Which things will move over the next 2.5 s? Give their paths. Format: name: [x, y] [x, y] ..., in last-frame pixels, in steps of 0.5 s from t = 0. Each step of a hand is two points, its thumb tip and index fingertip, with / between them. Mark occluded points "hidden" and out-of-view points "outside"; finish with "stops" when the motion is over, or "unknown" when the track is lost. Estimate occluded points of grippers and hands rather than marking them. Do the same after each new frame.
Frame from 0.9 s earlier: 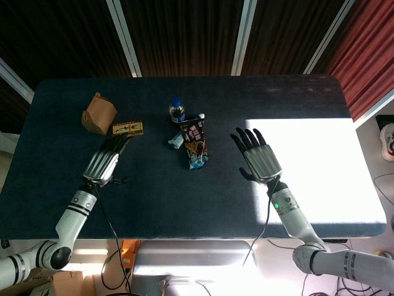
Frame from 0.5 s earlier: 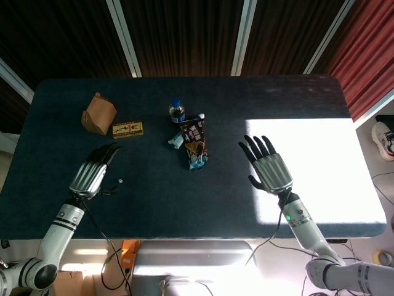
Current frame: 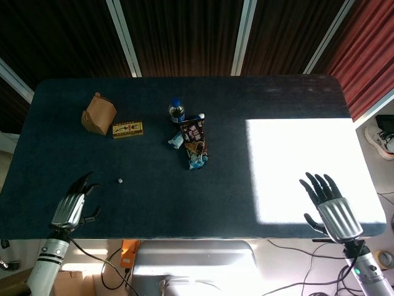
small white die: [120, 181] [120, 181] [120, 181] [121, 181] [121, 181] [114, 159]
left robot hand: [100, 208]/[100, 185] [108, 198]/[111, 180] [116, 195]/[119, 179] [118, 195]/[121, 180] [117, 196]/[121, 180] [124, 206]/[127, 188]

